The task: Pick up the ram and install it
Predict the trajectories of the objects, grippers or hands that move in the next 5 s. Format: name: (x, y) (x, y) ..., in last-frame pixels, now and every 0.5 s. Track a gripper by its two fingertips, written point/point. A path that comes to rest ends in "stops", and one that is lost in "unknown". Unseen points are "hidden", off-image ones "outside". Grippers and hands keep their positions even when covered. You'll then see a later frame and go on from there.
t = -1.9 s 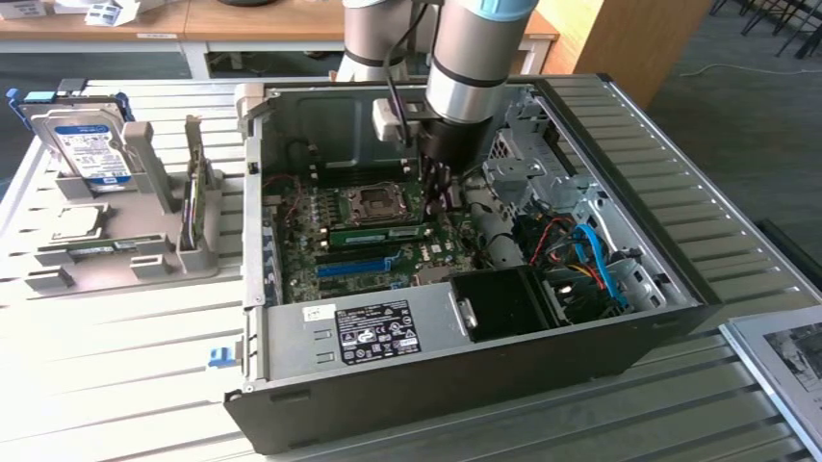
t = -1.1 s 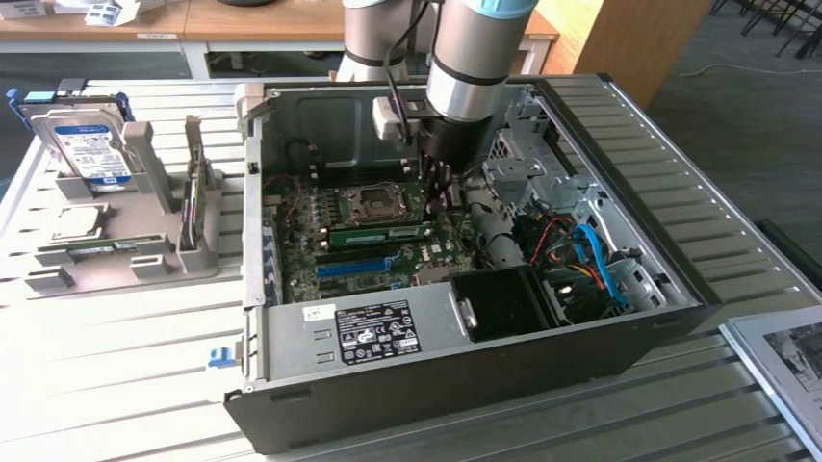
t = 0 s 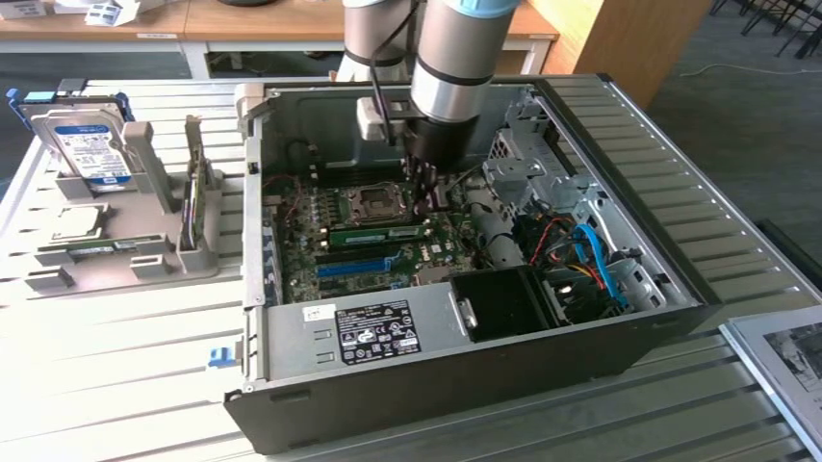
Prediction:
black robot gripper: (420, 219)/(419, 216) (410, 221)/(408, 217) (400, 222)/(399, 219) (391, 223)/(390, 219) (382, 224)/(382, 220) (376, 225)/(376, 221) stops

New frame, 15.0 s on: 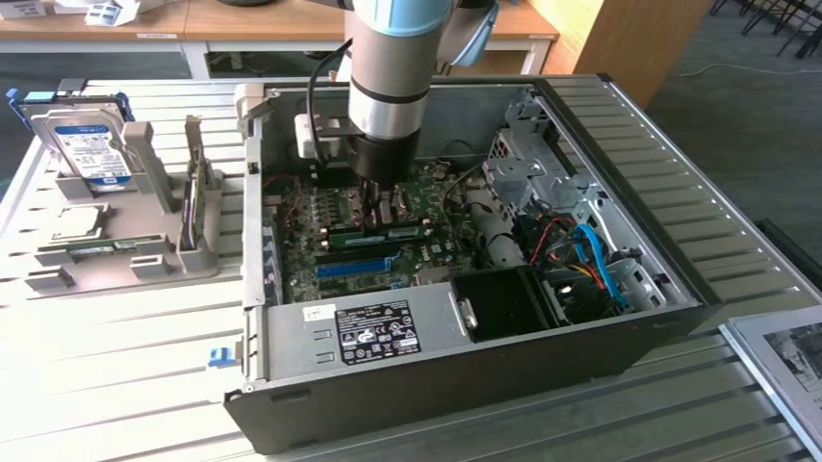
black robot gripper: (371, 234)/(371, 230) (371, 234)/(371, 230) (371, 234)/(371, 231) (371, 235)/(371, 231) (371, 235)/(371, 231) (371, 235)/(371, 231) (371, 233)/(371, 229) (371, 230)/(371, 226) (372, 225)/(372, 222) (372, 221)/(372, 217) (372, 217)/(372, 213)

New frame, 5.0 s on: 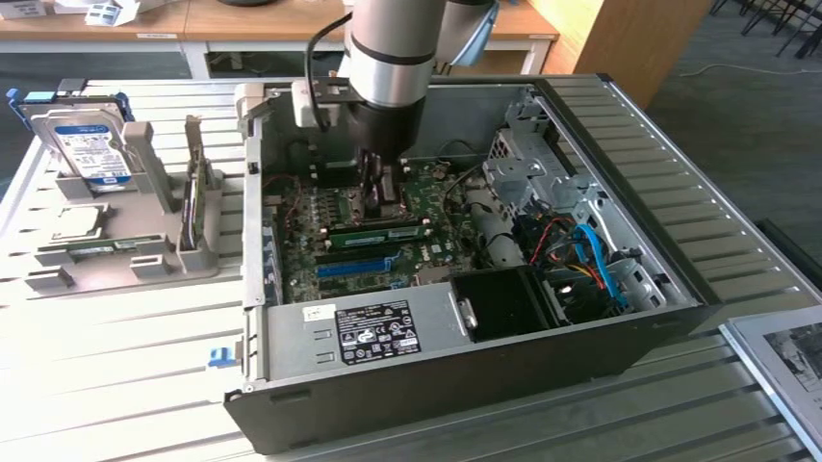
black robot gripper: (372, 217)/(372, 213) (372, 210)/(372, 207) (373, 203)/(373, 199) (374, 195)/(374, 192) (374, 187)/(374, 184) (374, 182)/(374, 178) (374, 176)/(374, 172) (375, 170)/(375, 166) (375, 165)/(375, 161) stops

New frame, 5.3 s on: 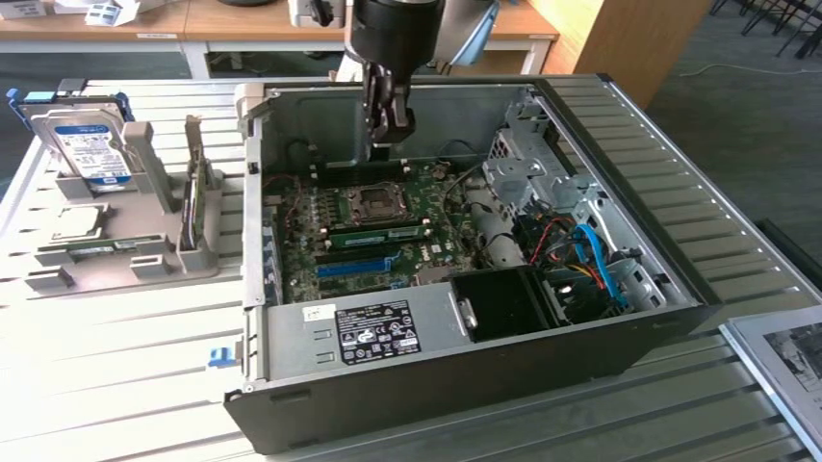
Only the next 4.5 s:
black robot gripper: (379, 160)/(379, 157) (389, 160)/(389, 156) (399, 159)/(399, 155) (404, 159)/(404, 155) stops

